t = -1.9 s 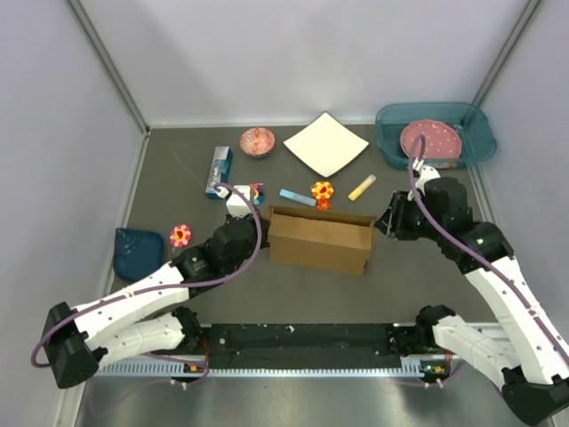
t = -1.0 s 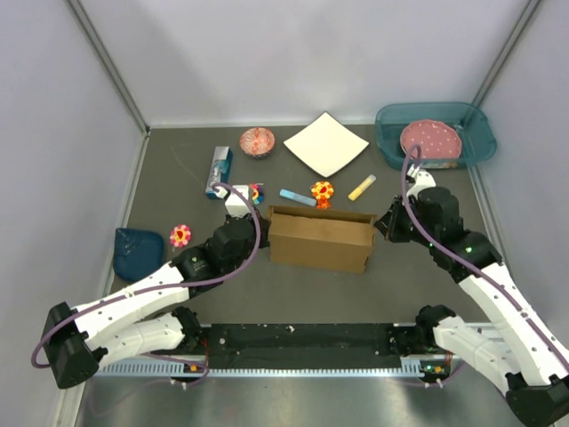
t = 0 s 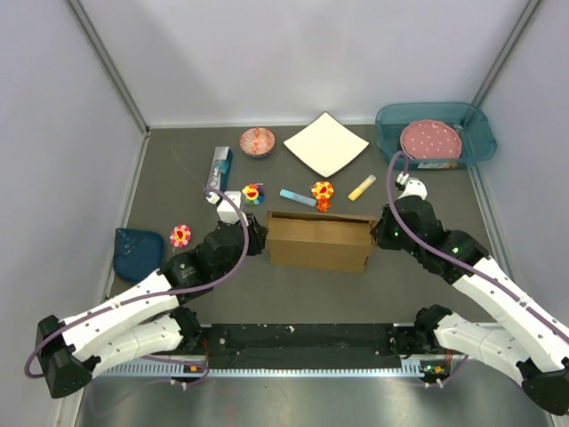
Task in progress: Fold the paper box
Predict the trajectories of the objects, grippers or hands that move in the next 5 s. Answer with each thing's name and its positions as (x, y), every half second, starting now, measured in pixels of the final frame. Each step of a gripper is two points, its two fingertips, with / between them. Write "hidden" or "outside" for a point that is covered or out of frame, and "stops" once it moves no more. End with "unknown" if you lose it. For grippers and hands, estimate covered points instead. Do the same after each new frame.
robot's left gripper: (257, 228)/(265, 229) (248, 232)/(262, 233) (251, 222)/(267, 225) (254, 214)/(265, 216) (262, 213)/(265, 213) (266, 216)/(266, 216) (267, 222)/(267, 222) stops
robot's right gripper: (373, 232)/(373, 232) (373, 232)/(373, 232) (373, 232)/(373, 232) (373, 232)/(373, 232) (373, 232)/(373, 232) (373, 232)/(373, 232) (373, 233)/(373, 233) (370, 234)/(375, 234) (377, 236)/(385, 236) (376, 227)/(384, 227) (376, 221)/(376, 221)

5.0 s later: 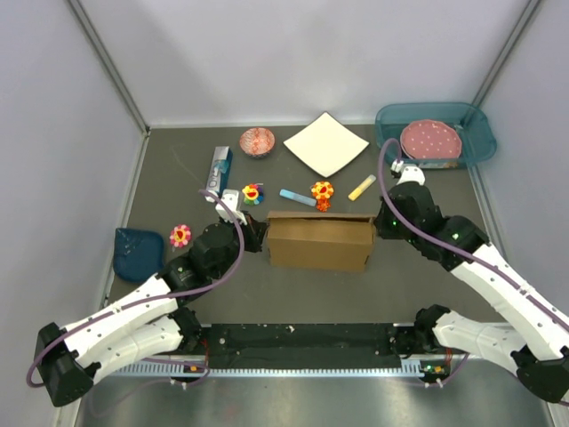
robot's left gripper: (268, 224)/(268, 224) (268, 224)/(268, 224) (268, 225)/(268, 225) (269, 226)/(269, 226) (269, 226)/(269, 226) (270, 226)/(270, 226) (262, 229)/(271, 230) (255, 231)/(266, 233) (260, 224)/(267, 226) (262, 217)/(267, 218) (267, 217)/(267, 217)
robot's right gripper: (376, 221)/(376, 221) (374, 229)/(374, 229) (374, 235)/(375, 235) (378, 235)/(386, 236) (375, 224)/(382, 225) (377, 224)/(377, 224) (375, 231)/(375, 231) stops

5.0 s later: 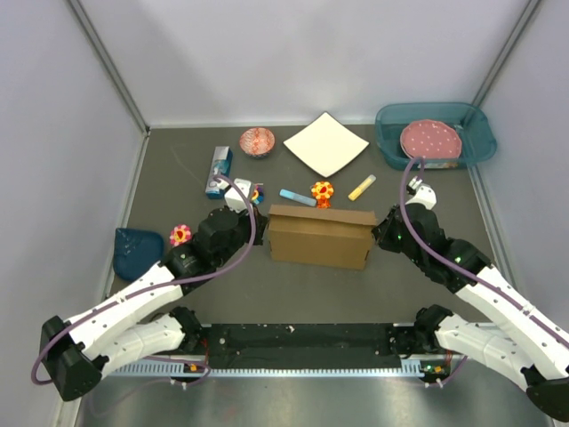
robot's left gripper: (267, 217)/(267, 217) (269, 220)/(269, 220) (269, 223)/(269, 223) (268, 223)/(268, 223) (268, 222)/(268, 222) (269, 222)/(269, 222) (253, 225)/(266, 227) (230, 229)/(240, 229) (265, 195)/(265, 195) (278, 220)/(278, 220) (273, 229)/(273, 229)
robot's right gripper: (374, 231)/(374, 231) (375, 231)/(375, 231) (375, 233)/(375, 233) (383, 228)/(392, 229) (380, 219)/(388, 220) (371, 225)/(371, 225) (370, 227)/(370, 227) (370, 225)/(370, 225) (370, 226)/(370, 226) (370, 227)/(370, 227) (368, 231)/(368, 231)

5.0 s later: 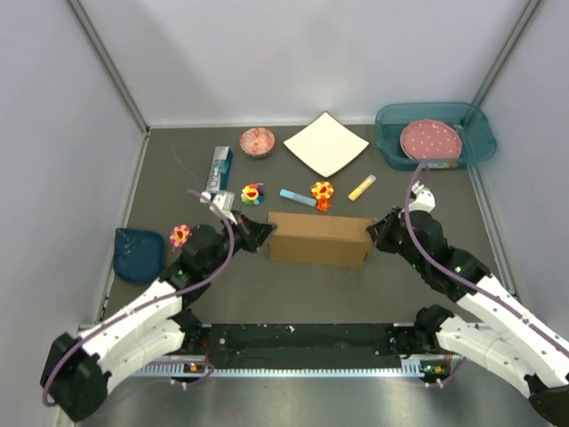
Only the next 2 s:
brown cardboard box: (319, 240) (320, 257) (319, 270) (320, 295) (320, 295)
robot's left gripper: (275, 226)/(275, 226) (271, 271)/(271, 271) (252, 259)/(263, 263) (248, 252)/(262, 253) (266, 286)/(276, 287)
robot's right gripper: (369, 229)/(369, 229) (358, 258)/(364, 259) (363, 265)/(376, 265) (362, 262)/(378, 265) (353, 286)/(365, 290)

